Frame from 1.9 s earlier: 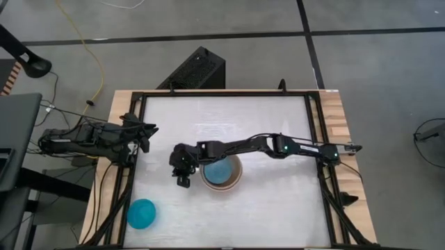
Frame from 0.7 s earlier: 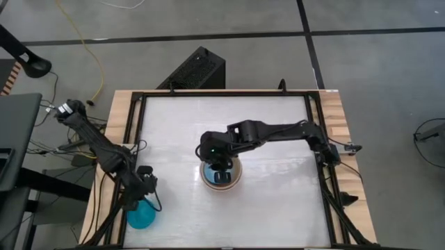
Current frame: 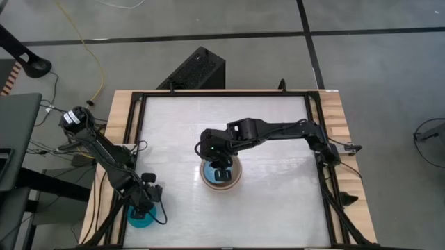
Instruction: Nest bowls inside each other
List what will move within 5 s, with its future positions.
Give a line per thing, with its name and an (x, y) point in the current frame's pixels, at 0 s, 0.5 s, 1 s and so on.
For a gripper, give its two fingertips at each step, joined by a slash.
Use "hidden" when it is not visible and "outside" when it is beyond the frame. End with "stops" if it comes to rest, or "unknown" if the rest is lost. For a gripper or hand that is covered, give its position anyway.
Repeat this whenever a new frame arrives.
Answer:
teal bowl: (141, 213) (157, 199) (169, 140) (176, 132) (180, 134) (185, 134) (191, 133) (201, 148) (211, 163) (217, 169) (218, 169)
robot's left gripper: (153, 200)/(152, 204) (160, 187)/(160, 187) (164, 136)/(164, 136) (171, 128)/(171, 128) (173, 129)/(173, 129) (177, 128)/(177, 128) (176, 126)/(182, 129) (165, 124)/(169, 130) (173, 131)/(176, 137) stops
robot's right gripper: (210, 166)/(209, 161) (210, 166)/(210, 161) (197, 139)/(199, 136) (185, 125)/(189, 121) (190, 132)/(197, 124) (195, 125)/(196, 125) (199, 124)/(199, 124) (216, 130)/(217, 130) (219, 152)/(219, 151) (224, 158)/(224, 157) (227, 155)/(227, 155)

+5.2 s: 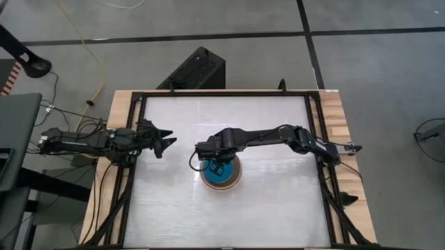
robot's left gripper: (173, 132)/(176, 138) (173, 133)/(176, 139) (173, 133)/(176, 139) (173, 133)/(176, 139) (173, 134)/(176, 140) (173, 125)/(175, 133) (163, 122)/(164, 132) (169, 131)/(169, 139) (170, 130)/(172, 137) stops
robot's right gripper: (227, 156)/(227, 155) (229, 160)/(230, 159) (228, 161)/(229, 159) (225, 161)/(229, 153) (237, 155)/(240, 146) (252, 148)/(254, 141) (257, 145)/(257, 143) (265, 141)/(265, 140) (266, 142)/(265, 141) (265, 146)/(265, 145) (267, 152)/(267, 150)

